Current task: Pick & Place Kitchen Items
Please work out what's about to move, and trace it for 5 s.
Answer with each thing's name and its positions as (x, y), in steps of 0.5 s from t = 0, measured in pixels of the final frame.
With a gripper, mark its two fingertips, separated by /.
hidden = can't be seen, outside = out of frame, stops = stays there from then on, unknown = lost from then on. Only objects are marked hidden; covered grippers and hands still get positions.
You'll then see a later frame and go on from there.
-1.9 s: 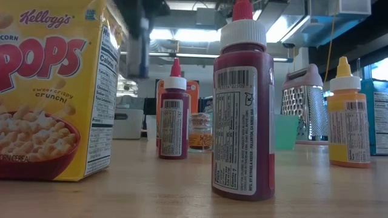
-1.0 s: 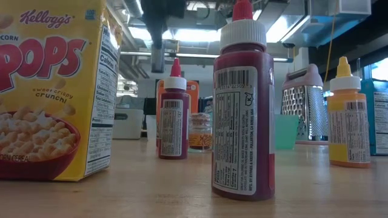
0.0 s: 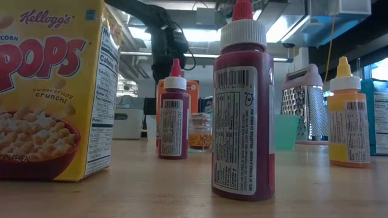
left gripper: (164, 97)/(169, 96) (164, 103)/(169, 102) (164, 108)/(170, 107) (164, 111)/(170, 111) (164, 114)/(171, 113) (163, 114)/(172, 113) (159, 92)/(166, 90) (154, 69)/(160, 67) (125, 48)/(132, 46) outside outside

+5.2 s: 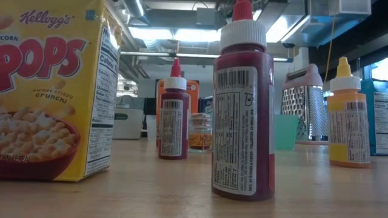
right gripper: outside outside outside outside (338, 26)/(369, 37) (349, 48)/(380, 54) (346, 56)/(376, 61) (343, 64)/(372, 68) (345, 64)/(374, 67) (349, 58)/(377, 61) (346, 53)/(374, 55)

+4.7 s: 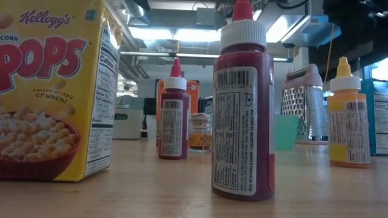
teal cereal box: (376, 117) (376, 117) (376, 117) (376, 117) (376, 117) (376, 117) (376, 117) (376, 117) (376, 117) (375, 117) (366, 109)
right gripper: (351, 54)/(378, 57) (343, 53)/(372, 54) (340, 54)/(369, 56) (339, 54)/(369, 56) (339, 54)/(368, 56) (343, 62)/(371, 64) (349, 76)/(376, 79) (352, 90)/(381, 93) (355, 96)/(382, 98) (357, 97)/(380, 98) (352, 90)/(370, 91)

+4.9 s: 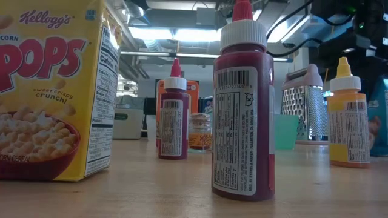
teal cereal box: (375, 117) (331, 77) (283, 69) hidden hidden hidden hidden hidden hidden hidden hidden
right gripper: (359, 97)/(378, 98) (326, 62)/(342, 63) (279, 59)/(291, 60) (252, 80)/(262, 83) (244, 82)/(254, 86) (240, 77)/(250, 80) (239, 82)/(252, 85) (237, 88)/(254, 91) (236, 88)/(256, 91) (234, 58)/(254, 61) (238, 35)/(258, 38)

